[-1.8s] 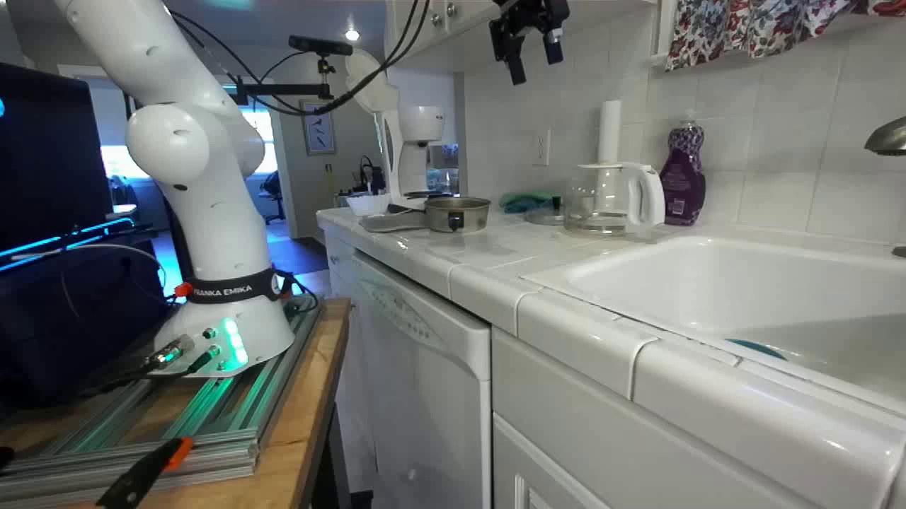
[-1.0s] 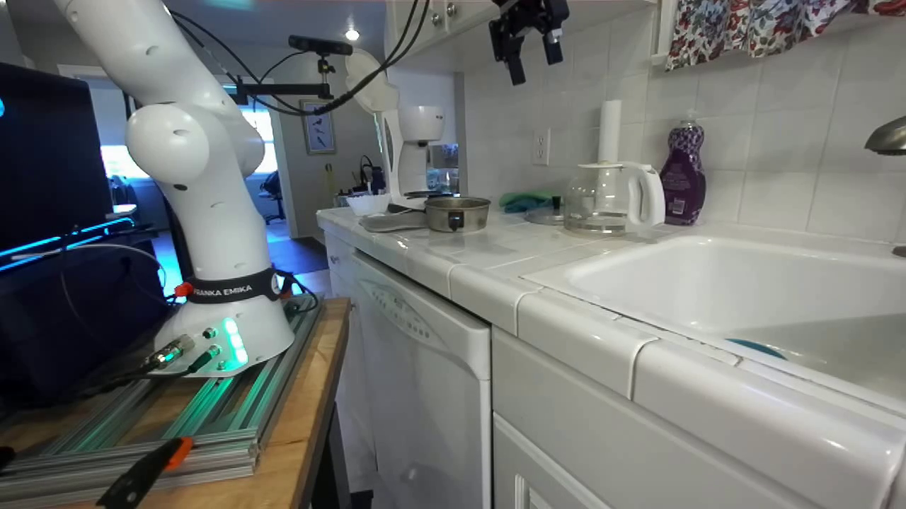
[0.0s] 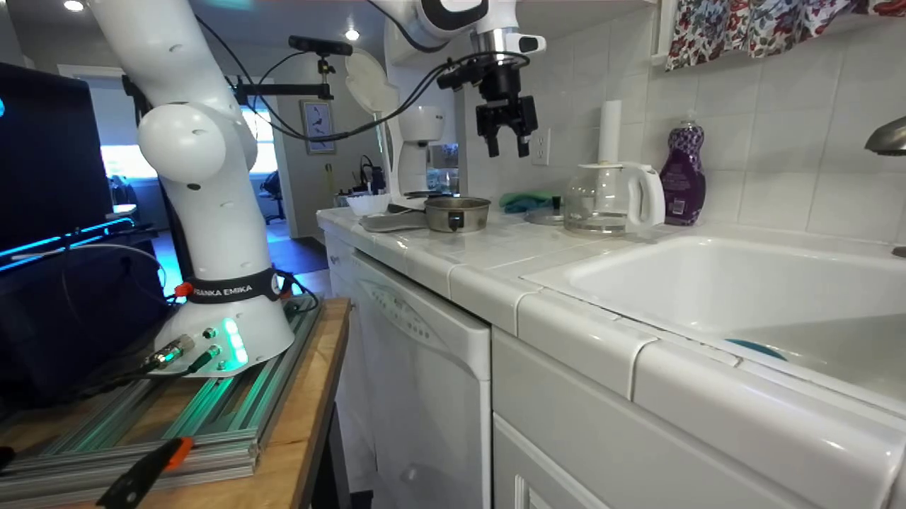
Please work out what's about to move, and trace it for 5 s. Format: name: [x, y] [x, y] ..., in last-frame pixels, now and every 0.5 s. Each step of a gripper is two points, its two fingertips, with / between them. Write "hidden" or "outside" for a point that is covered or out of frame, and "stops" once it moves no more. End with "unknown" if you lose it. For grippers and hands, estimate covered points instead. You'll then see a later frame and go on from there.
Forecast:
gripper: [523, 156]/[496, 157] [517, 160]/[491, 160] [505, 177]/[478, 175] [498, 198]/[472, 196] [486, 204]/[462, 201] [477, 203]/[456, 200] [471, 206]/[453, 202] [481, 206]/[462, 202] [487, 212]/[467, 208] [489, 216]/[471, 213] [490, 218]/[475, 215]

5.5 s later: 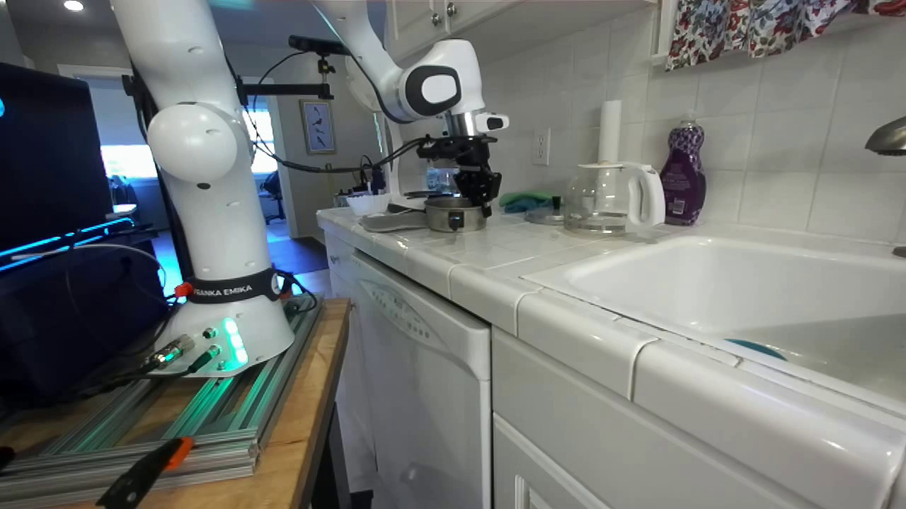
gripper: [487, 216]/[479, 215] [485, 214]/[482, 213] [485, 213]/[482, 212] [483, 210]/[480, 210] [478, 209]/[475, 209] [484, 207]/[482, 206] [470, 201]/[464, 199] [464, 194]/[448, 189] [458, 198]/[440, 189] [439, 202]/[425, 190] [442, 199]/[427, 187]

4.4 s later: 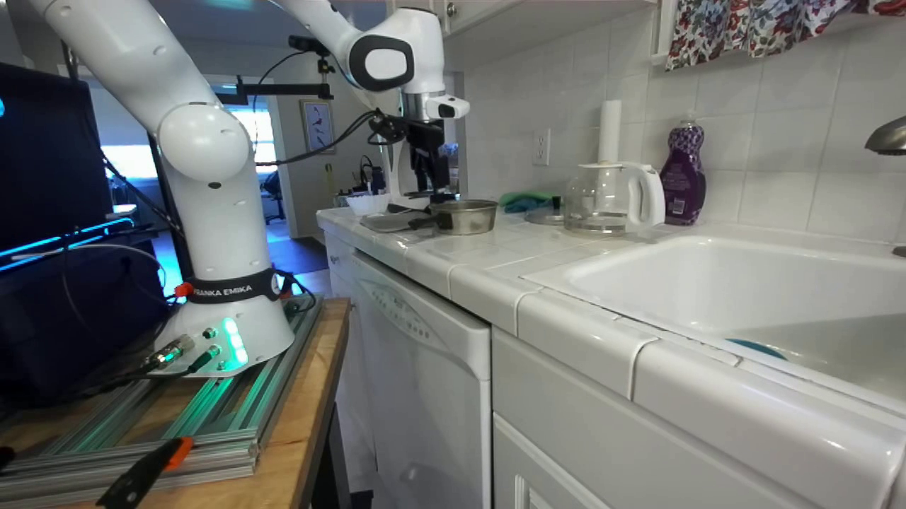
gripper: [440, 203]/[424, 191] [442, 198]/[428, 187] [426, 209]/[413, 197] [431, 211]/[415, 203] [441, 214]/[418, 206] [449, 220]/[420, 212] [449, 221]/[420, 213] [447, 225]/[418, 216] [447, 227]/[424, 220] [442, 228]/[434, 226] [443, 228]/[436, 226]

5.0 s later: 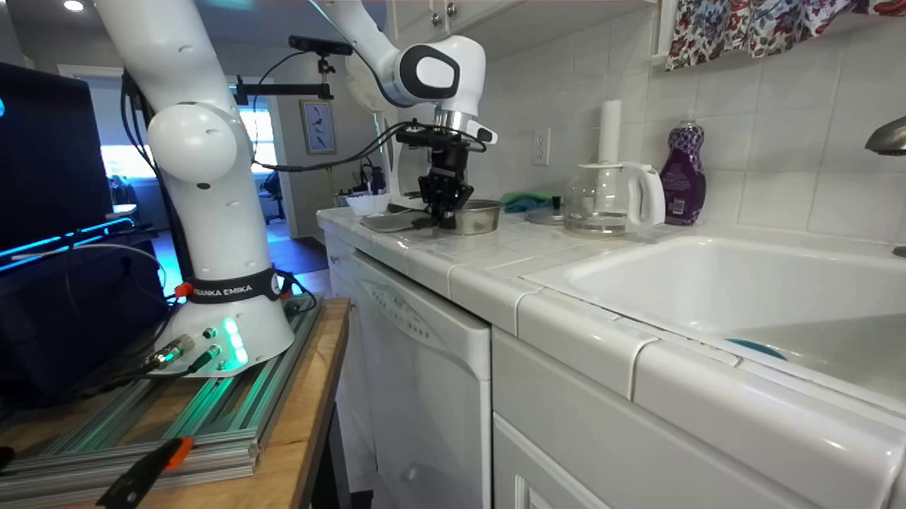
metal saucepan with black handle: [466, 218] [468, 217] [470, 215] [466, 211] [458, 204] [451, 195] [449, 191] [451, 195] [465, 186] [475, 150] [480, 128]
gripper: [443, 228]/[436, 226] [445, 229]/[438, 227] [439, 231]/[434, 229] [441, 224]/[436, 222] [426, 215]/[421, 211] [403, 199]/[401, 194] [402, 194]/[399, 190] [404, 196]/[403, 192] [412, 189]/[411, 186] [412, 158]/[414, 155] [413, 131]/[416, 128]

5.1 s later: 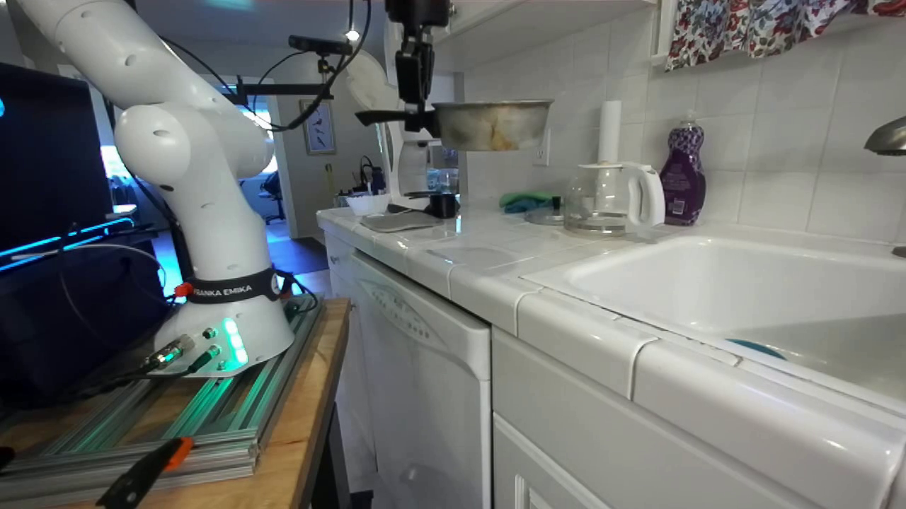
metal saucepan with black handle: [481, 124] [481, 127] [493, 93] [509, 54] [602, 14] [691, 17] [741, 38] [752, 67] [770, 99] [783, 97] [787, 73]
gripper: [413, 131]/[416, 129] [412, 133]/[415, 130] [400, 127]/[404, 126] [411, 66]/[415, 70] outside/[483, 10] [602, 2]/[590, 12] [658, 61]/[641, 66] [661, 71]/[645, 75] [673, 118]/[658, 120] [673, 93]/[659, 101] [659, 31]/[647, 50]

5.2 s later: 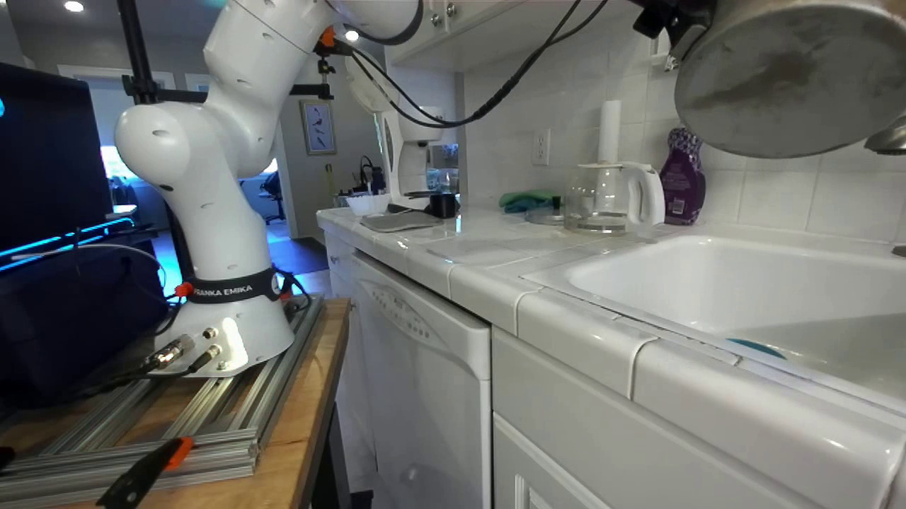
metal saucepan with black handle: [788, 64] [789, 41] [796, 27] [801, 23] [805, 21] [807, 18] [809, 14] [816, 4] [822, 6] [854, 17] [858, 13]
gripper: [658, 1]/[645, 25] outside outside outside outside outside outside outside outside outside outside

